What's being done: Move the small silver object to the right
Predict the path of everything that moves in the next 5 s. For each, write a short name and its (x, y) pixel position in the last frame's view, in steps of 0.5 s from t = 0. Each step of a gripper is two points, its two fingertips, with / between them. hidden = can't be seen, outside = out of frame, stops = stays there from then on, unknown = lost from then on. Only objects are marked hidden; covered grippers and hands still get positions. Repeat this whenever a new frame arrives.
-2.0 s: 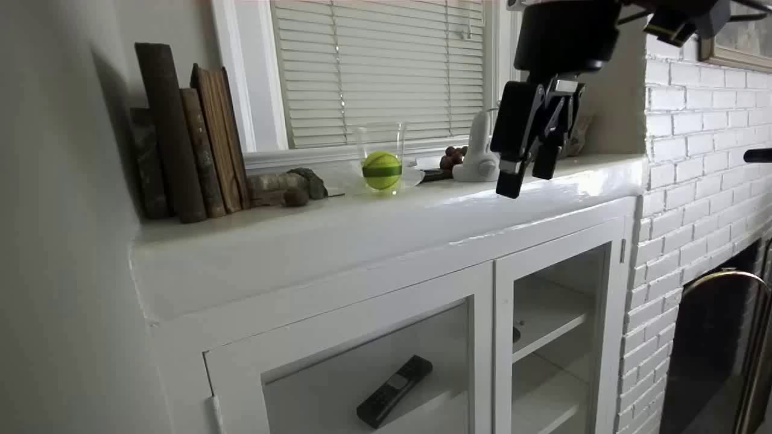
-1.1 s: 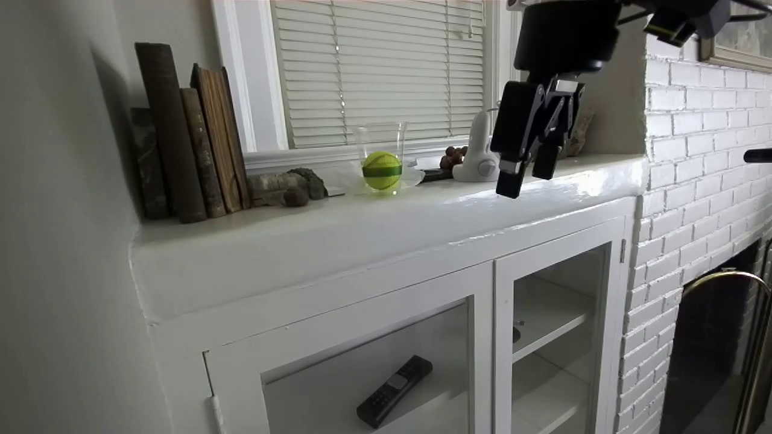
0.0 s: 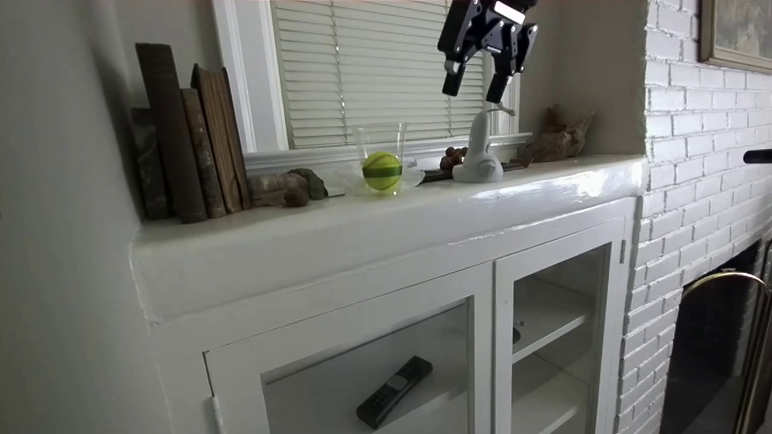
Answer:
gripper: (492, 103)/(452, 96) (455, 81)/(414, 70) (448, 97)/(406, 88) (448, 114)/(407, 108) (456, 112)/(415, 109) (453, 112)/(412, 109) (453, 112)/(412, 109) (462, 120)/(421, 121) (459, 135)/(423, 137) (452, 145)/(424, 147) (449, 154)/(422, 157)

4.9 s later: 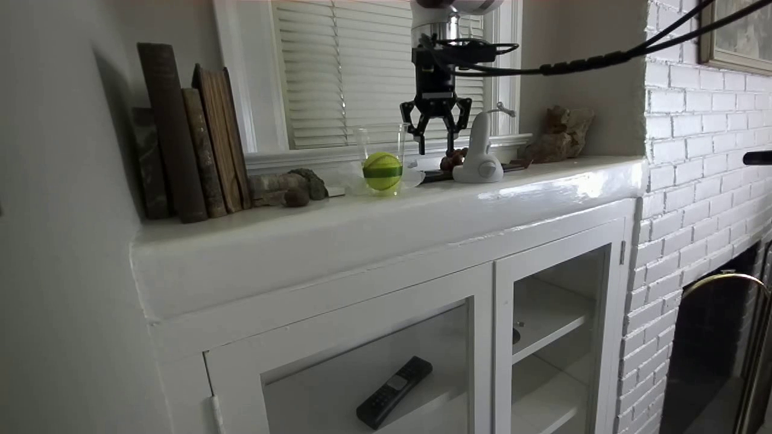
small silver object: (426, 163) (426, 163) (426, 163) (426, 163) (426, 163) (426, 163) (425, 163) (424, 162) (427, 149) (448, 119) (475, 111)
gripper: (450, 152)/(423, 155) (447, 159)/(421, 161) (441, 162)/(417, 164) (437, 165)/(413, 167) (436, 169)/(414, 171) (435, 171)/(414, 173) (432, 175)/(418, 176) (426, 172)/(419, 172) (429, 160)/(422, 161) (452, 120)/(444, 121) (482, 111)/(475, 112)

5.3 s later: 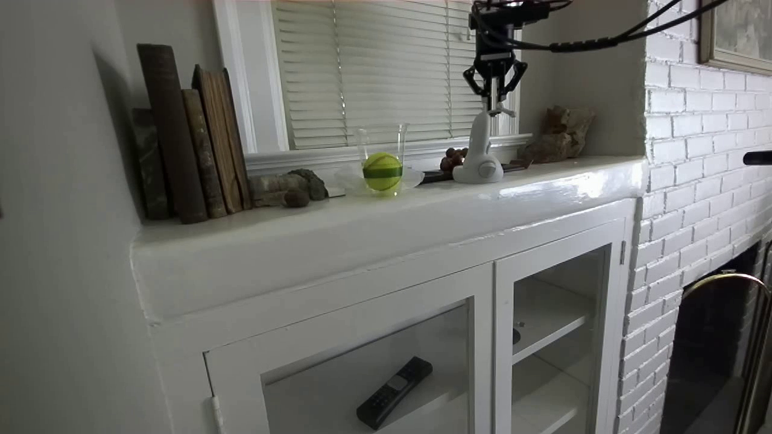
small silver object: (493, 106) (493, 124) (492, 141) hidden hidden hidden hidden hidden hidden hidden hidden
gripper: (498, 114)/(491, 114) (503, 131)/(496, 132) (498, 153)/(491, 154) (495, 159)/(488, 159) (492, 163)/(485, 163) (490, 163)/(484, 163) (490, 166)/(483, 166) (498, 164)/(474, 165) (507, 149)/(470, 150) (522, 107)/(482, 109) (519, 67)/(479, 68)

